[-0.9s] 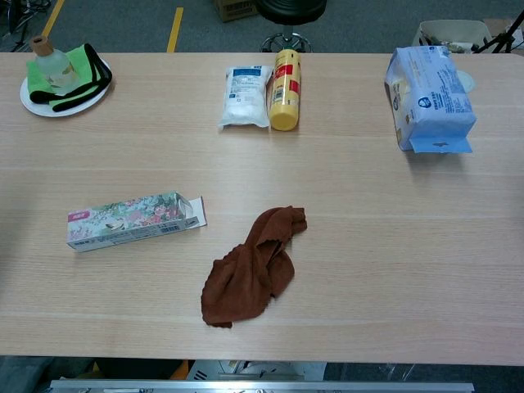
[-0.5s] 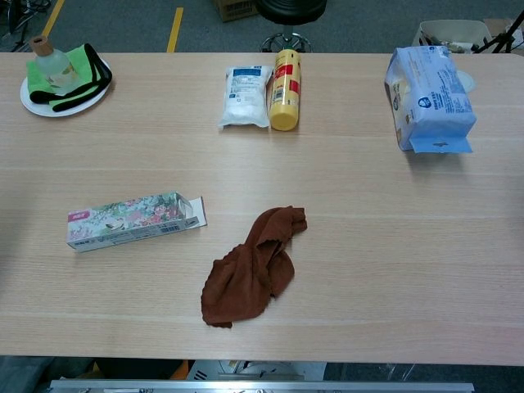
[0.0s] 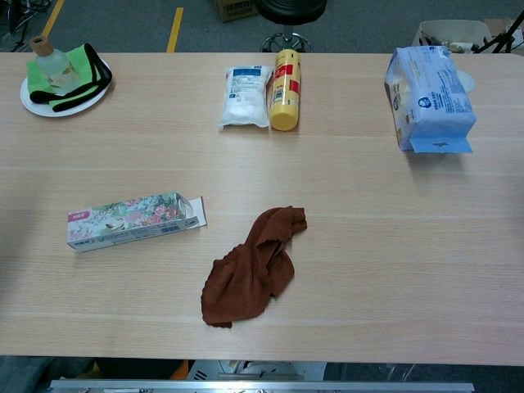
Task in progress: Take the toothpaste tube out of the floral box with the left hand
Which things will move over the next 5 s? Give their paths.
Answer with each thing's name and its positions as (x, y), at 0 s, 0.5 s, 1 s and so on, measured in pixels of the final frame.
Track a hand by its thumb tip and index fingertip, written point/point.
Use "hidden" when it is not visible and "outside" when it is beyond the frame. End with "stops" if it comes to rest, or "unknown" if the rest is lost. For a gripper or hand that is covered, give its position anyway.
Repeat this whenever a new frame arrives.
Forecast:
floral toothpaste box: (133, 222) (133, 222) (133, 222) (133, 222) (134, 221) (135, 220) (136, 218) (138, 210) (129, 191) (99, 150) (88, 121)
left robot hand: outside (22, 208)/(34, 162) (57, 231)/(74, 176) (84, 240)/(105, 182) (95, 240)/(115, 184) (97, 240)/(118, 189) (101, 240)/(116, 198) (107, 233)/(117, 195) (96, 215)/(108, 175) (61, 171)/(81, 130) (47, 131)/(71, 99)

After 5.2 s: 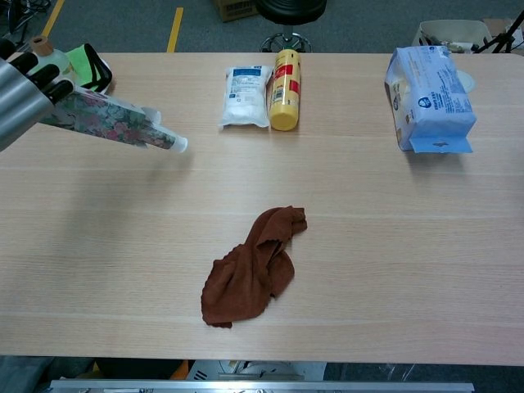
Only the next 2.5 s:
floral toothpaste box: (88, 112) (83, 108) (74, 134) (106, 179) stops
floral toothpaste tube: (141, 131) (219, 142) stops
left robot hand: (47, 117)/(72, 90) (30, 119)/(62, 84) (41, 160)/(54, 114) (39, 180)/(57, 120) (7, 139)/(7, 82) outside

